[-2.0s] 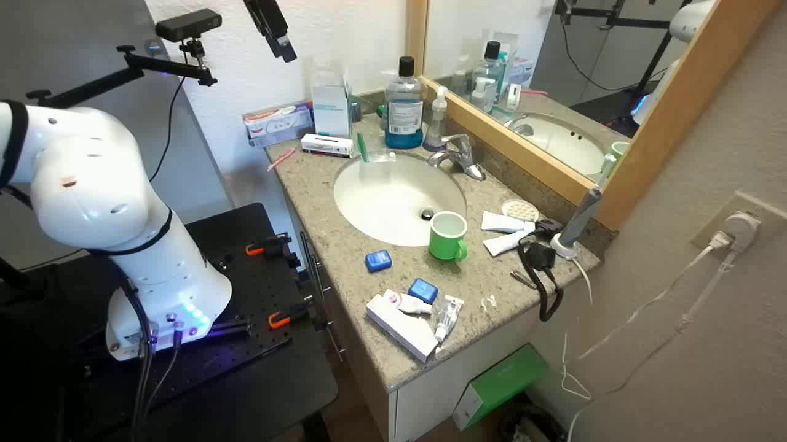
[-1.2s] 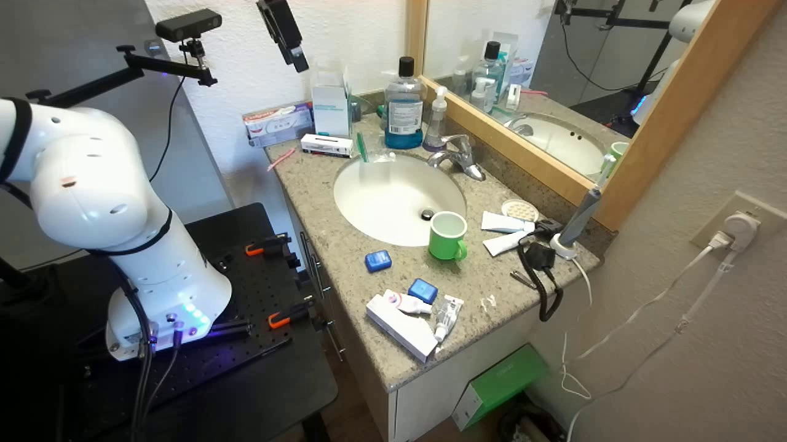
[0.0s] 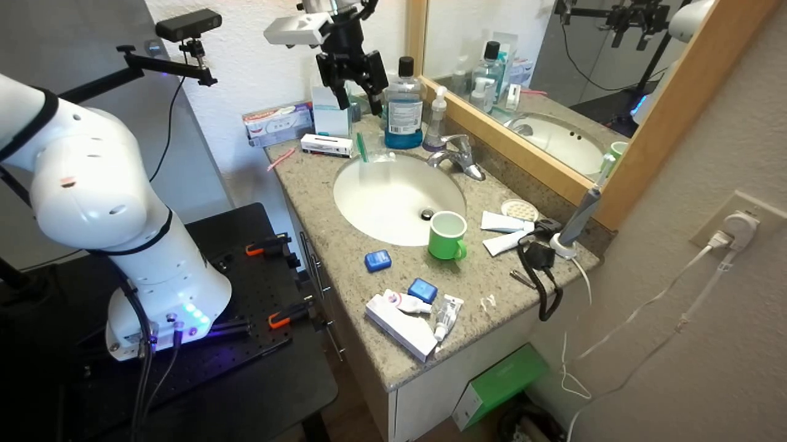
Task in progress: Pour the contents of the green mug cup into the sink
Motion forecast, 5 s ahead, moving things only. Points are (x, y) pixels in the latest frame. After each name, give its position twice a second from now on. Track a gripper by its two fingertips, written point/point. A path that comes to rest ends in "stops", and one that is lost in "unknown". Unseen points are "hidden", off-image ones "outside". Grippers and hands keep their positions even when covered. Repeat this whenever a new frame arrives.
gripper: (378, 112)/(347, 107) (377, 114)/(344, 111) (379, 112)/(344, 112) (384, 105)/(344, 115) (402, 121)/(360, 132) (423, 148)/(379, 158) (427, 156)/(384, 165) (427, 159)/(385, 170) (442, 176)/(401, 191) (444, 185)/(407, 198) (444, 186)/(406, 199)

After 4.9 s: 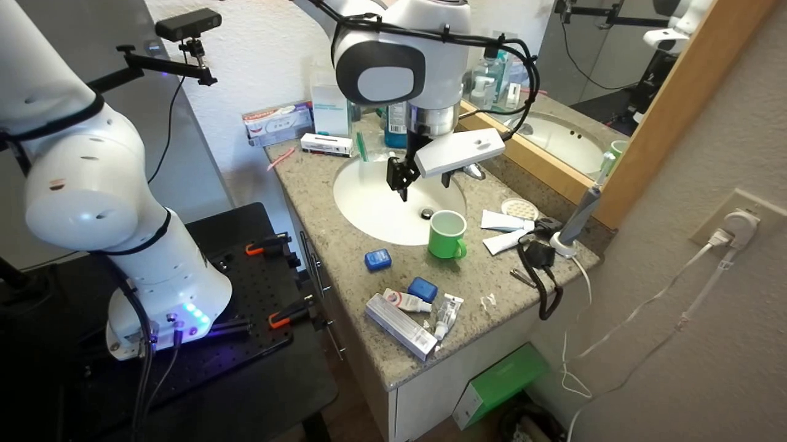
green mug: (448, 236) (448, 236) (448, 236) (448, 236) (448, 236) (448, 236) (448, 236) (448, 236) (451, 234) (450, 228) (453, 208)
gripper: (444, 185)/(406, 199) (452, 196)/(416, 212) (472, 212)/(437, 228) (477, 228)/(441, 239) (482, 236)/(446, 245) (474, 243)/(441, 252) (470, 251)/(448, 258) (468, 253)/(449, 259) (466, 257)/(460, 259) (464, 252)/(459, 253) (470, 230)/(465, 232)

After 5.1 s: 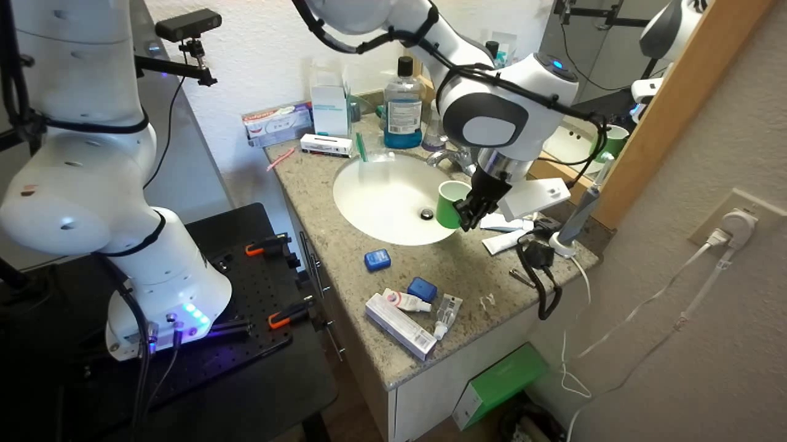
green mug: (454, 205) (449, 191) (450, 187) (451, 184) (453, 179) (453, 178) (457, 176) (458, 174) (455, 173) (458, 168) (459, 166)
gripper: (471, 227)/(466, 229) (469, 206)/(463, 209) (464, 200)/(458, 202) (469, 191)/(463, 194) (469, 180)/(463, 184) (468, 177)/(463, 181) (470, 173)/(465, 177) (470, 168)/(465, 173) (465, 167)/(461, 172) (467, 160)/(462, 166) (467, 157)/(463, 162)

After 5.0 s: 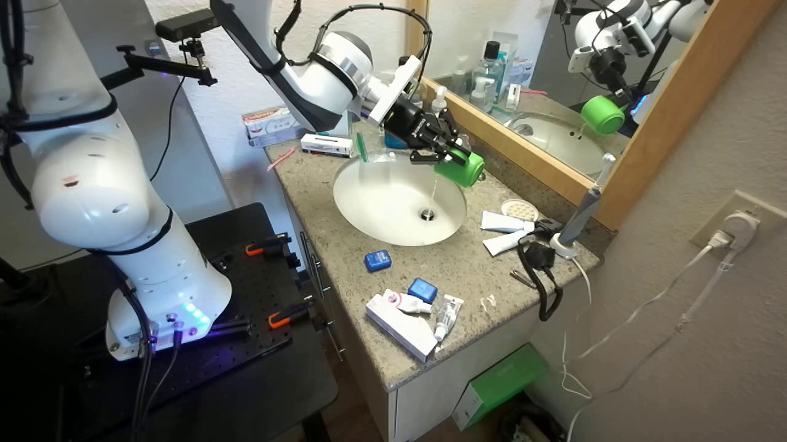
green mug: (459, 166) (459, 163) (460, 160) (462, 154) (462, 147) (462, 144) (463, 152) (467, 173) (470, 191) (465, 200) (462, 212)
gripper: (467, 157)/(463, 162) (467, 151)/(463, 158) (465, 148)/(462, 154) (467, 143)/(463, 149) (468, 132)/(464, 139) (465, 127)/(462, 133) (465, 136)/(461, 142) (474, 161)/(469, 167) (483, 188)/(476, 193) (478, 204)/(471, 208) (476, 223)/(469, 225)

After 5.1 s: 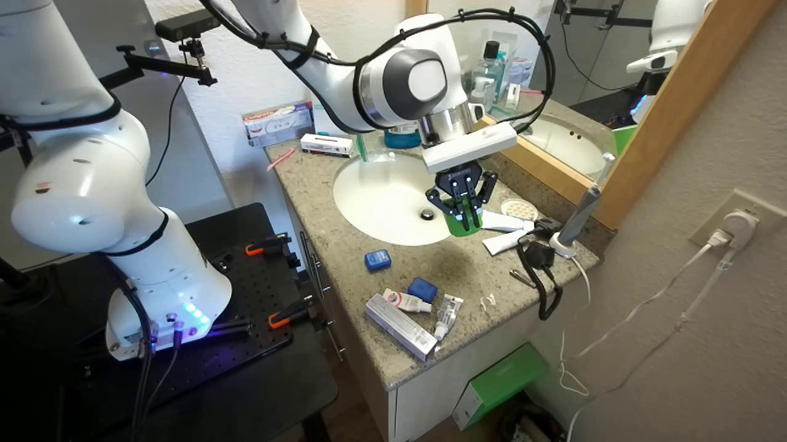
green mug: (461, 214) (463, 219) (465, 224) (467, 229) (468, 231) (469, 233) stops
gripper: (476, 224)/(469, 226) (478, 228)/(471, 230) (481, 234)/(474, 236) (482, 246)/(475, 247) (479, 252)/(473, 253) (482, 255)/(475, 256) (484, 257)/(478, 259) stops

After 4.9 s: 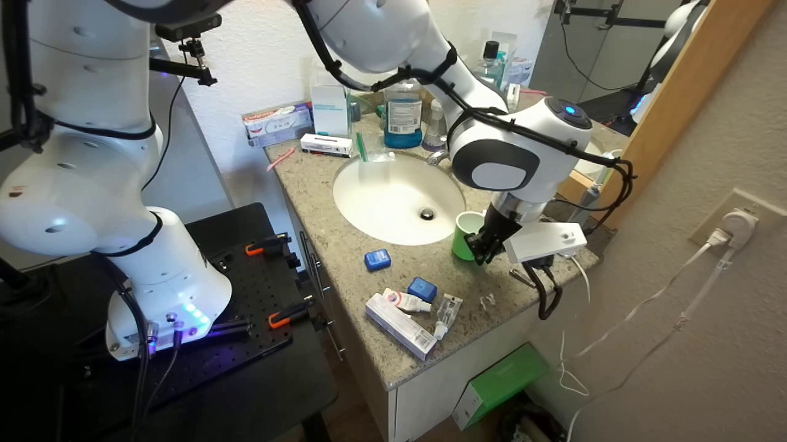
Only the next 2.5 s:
gripper: (487, 260)/(480, 262) (492, 265)/(468, 272) (503, 261)/(469, 273) (515, 241)/(480, 259) (501, 204)/(469, 230) (464, 164)/(443, 195)

